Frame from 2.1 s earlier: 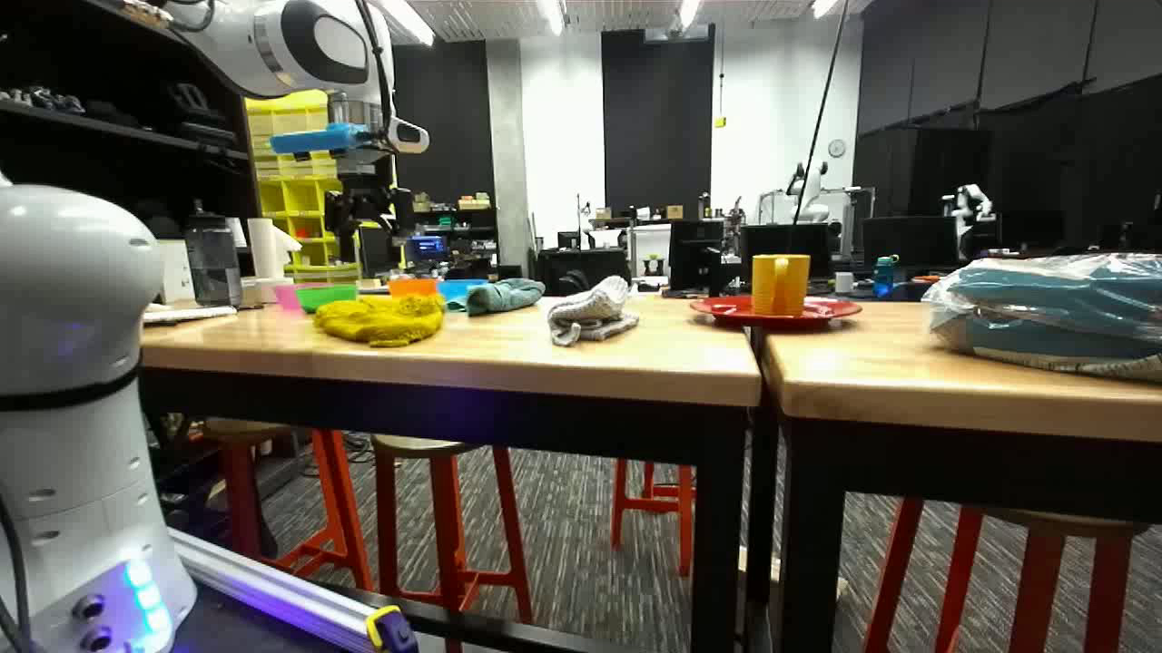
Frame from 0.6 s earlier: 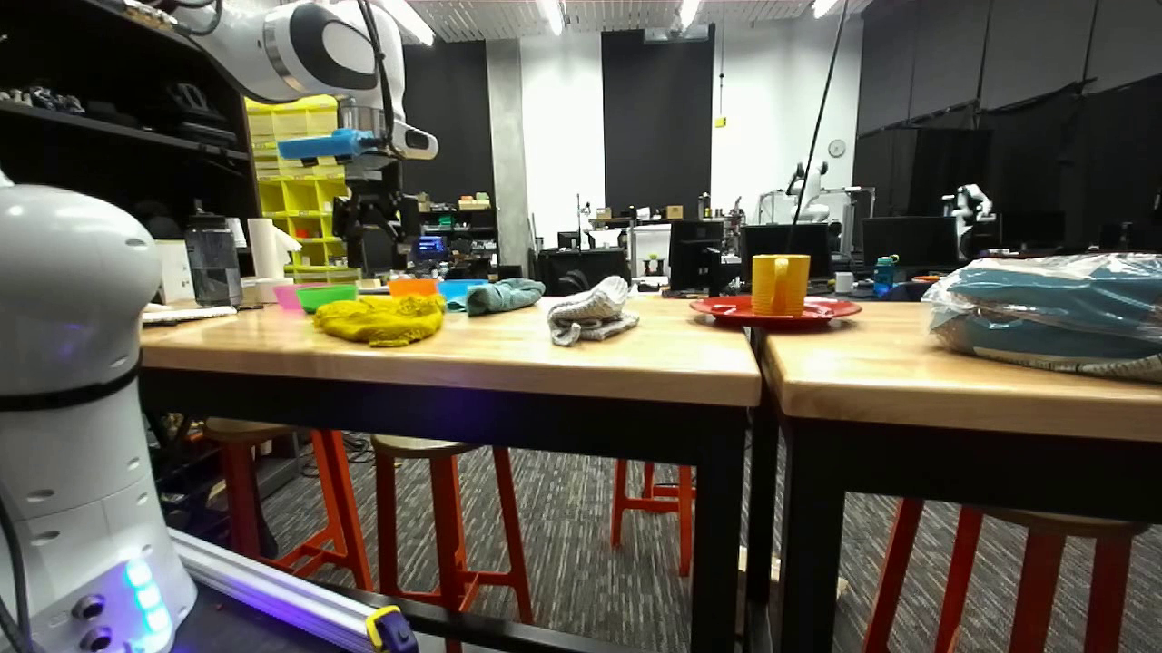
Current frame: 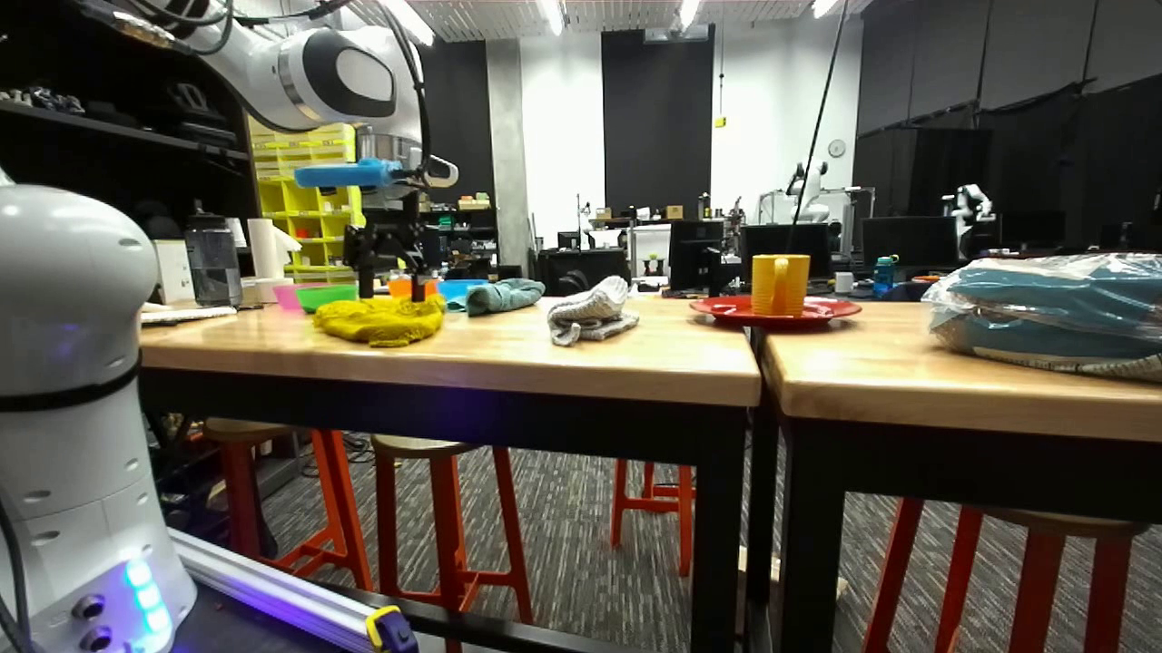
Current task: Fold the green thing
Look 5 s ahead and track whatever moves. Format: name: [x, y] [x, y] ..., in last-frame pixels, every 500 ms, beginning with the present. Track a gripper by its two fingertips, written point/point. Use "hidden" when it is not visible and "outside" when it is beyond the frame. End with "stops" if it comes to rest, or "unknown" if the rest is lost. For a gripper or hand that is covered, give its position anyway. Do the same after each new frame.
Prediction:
yellow-green towel: [380, 319] [380, 319] [380, 319] [381, 317] [382, 315] [383, 310] [383, 293] [383, 290] [383, 294] [383, 299] [383, 305]
gripper: [418, 305]/[370, 301] [434, 324]/[376, 320] [409, 342]/[383, 340] [395, 327]/[392, 327] [392, 312]/[388, 312] [390, 289]/[386, 289] [388, 241]/[384, 241] [400, 232]/[397, 232] [398, 239]/[396, 239] [391, 253]/[388, 253] [392, 270]/[389, 270]

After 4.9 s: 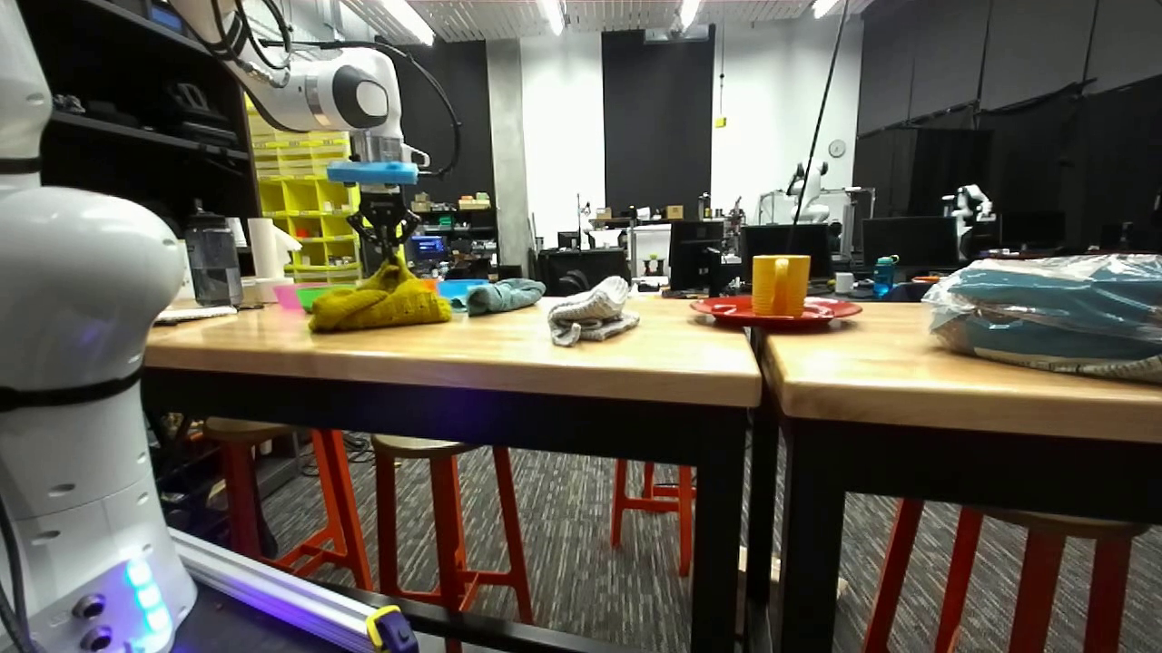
gripper: [391, 268]/[389, 268] [399, 279]/[384, 279] [412, 270]/[374, 270] [407, 265]/[361, 261] [391, 274]/[343, 270] [383, 283]/[330, 286] [361, 280]/[309, 291] [356, 288]/[305, 302] [357, 296]/[307, 309] [362, 303]/[314, 317] [361, 312]/[337, 320]

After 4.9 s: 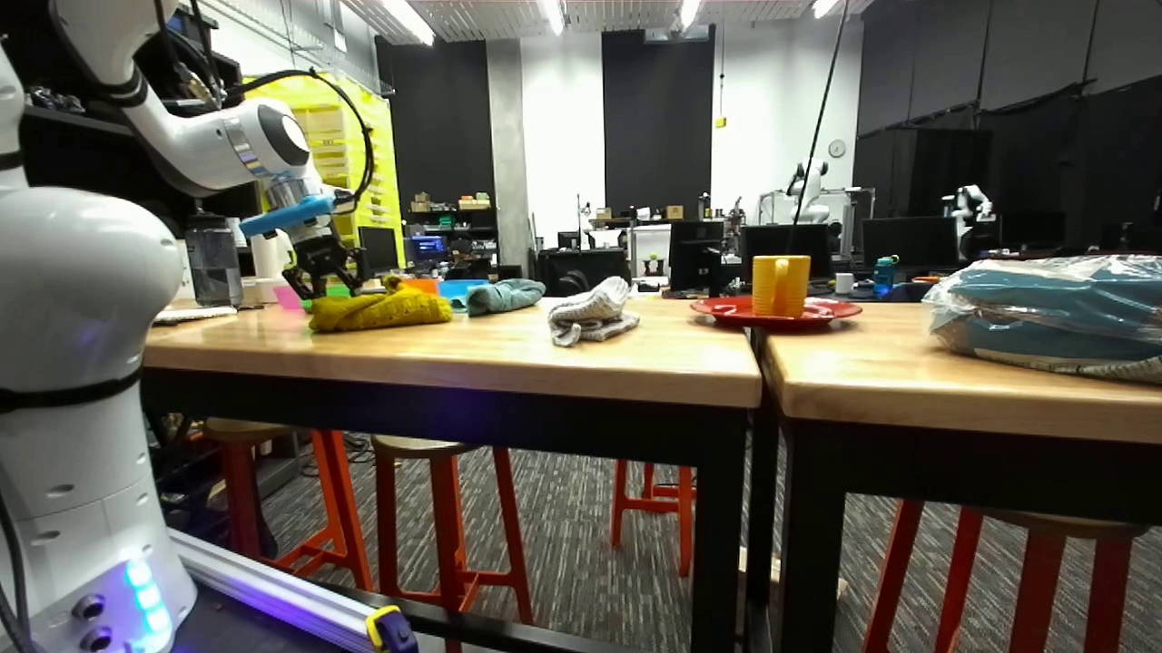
yellow-green towel: [381, 310] [374, 311] [346, 311] [324, 307] [314, 304] [335, 296] [369, 294] [395, 295] [402, 291] [413, 289] [425, 292]
gripper: [362, 311]/[335, 320] [350, 317]/[343, 319] [313, 317]/[306, 318] [285, 303]/[278, 304] [292, 287]/[284, 286] [323, 274]/[315, 273] [355, 277]/[349, 274] [387, 279]/[381, 277] [395, 268]/[390, 265] [411, 274]/[406, 271] [437, 287]/[433, 283]

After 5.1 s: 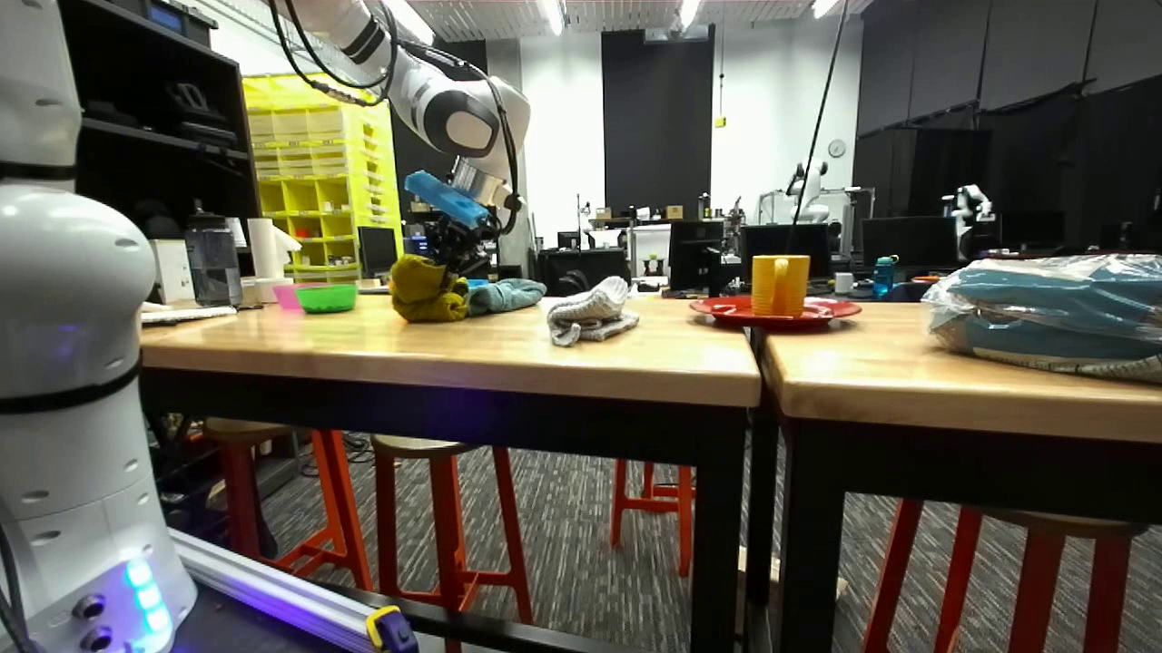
yellow-green towel: [427, 292] [431, 294] [418, 298] [407, 305] [407, 305] [407, 305] [407, 305] [406, 305] [403, 306] [400, 306] [379, 309]
gripper: [441, 289]/[436, 285] [475, 291]/[455, 283] [488, 243]/[449, 239] [455, 231]/[413, 229] [421, 245]/[375, 244] [394, 266]/[345, 265] [374, 276]/[326, 277] [374, 297]/[326, 299] [373, 312]/[347, 313] [361, 317]/[355, 317] [332, 321]/[328, 321]

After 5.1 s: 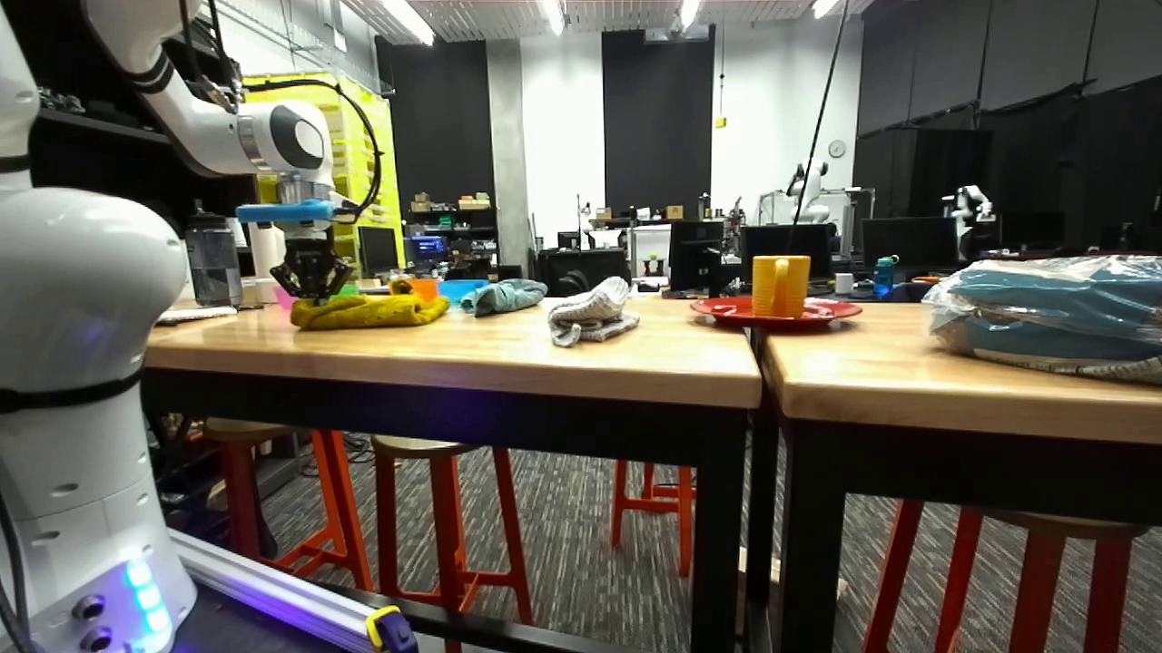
yellow-green towel: [370, 310] [332, 314] [301, 317] [298, 312] [313, 303] [342, 299] [357, 302] [368, 302] [380, 300] stops
gripper: [320, 322]/[315, 322] [275, 327]/[270, 328] [244, 328]/[239, 329] [246, 305]/[241, 304] [282, 275]/[277, 274] [339, 266]/[335, 264] [366, 278]/[362, 277] [389, 283]/[385, 282] [423, 291]/[408, 290] [457, 268]/[420, 278] [456, 242]/[415, 256]

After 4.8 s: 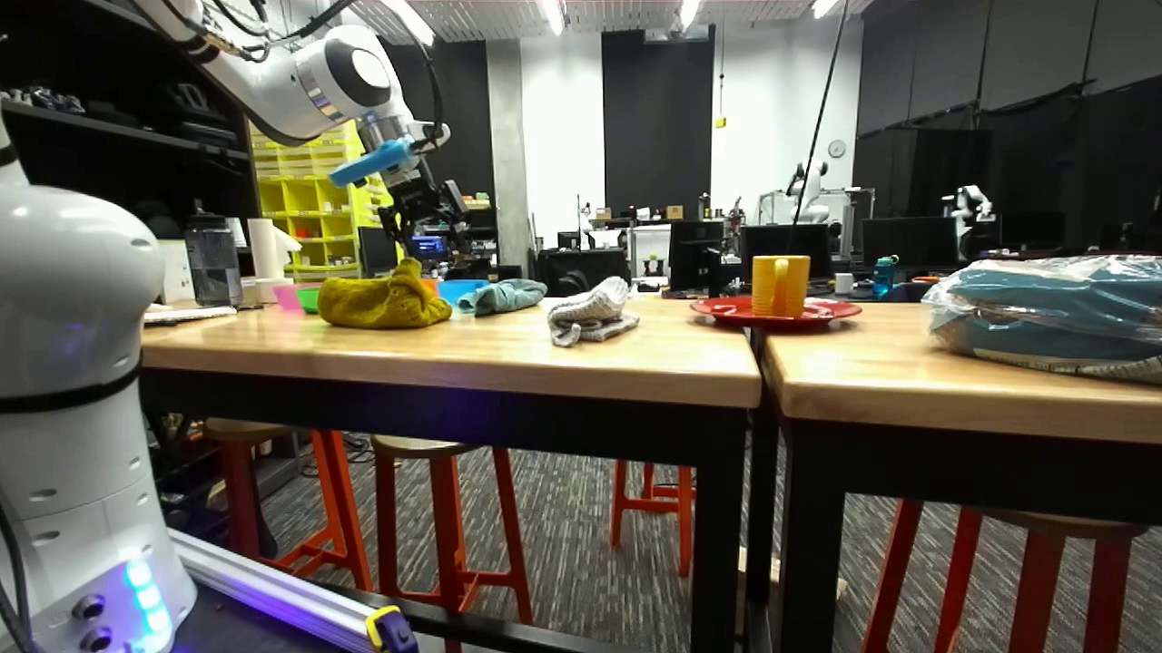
yellow-green towel: [385, 301] [385, 301] [385, 301] [386, 301] [386, 301] [387, 302] [391, 304] [392, 305] [396, 305] [406, 306] [438, 310]
gripper: [462, 250]/[421, 263] [425, 239]/[380, 248] [386, 245]/[335, 251] [393, 257]/[342, 262] [397, 275]/[350, 276] [413, 289]/[369, 289] [430, 301]/[389, 301] [432, 308]/[392, 307] [425, 310]/[403, 310] [424, 312]/[416, 311] [462, 315]/[456, 316]

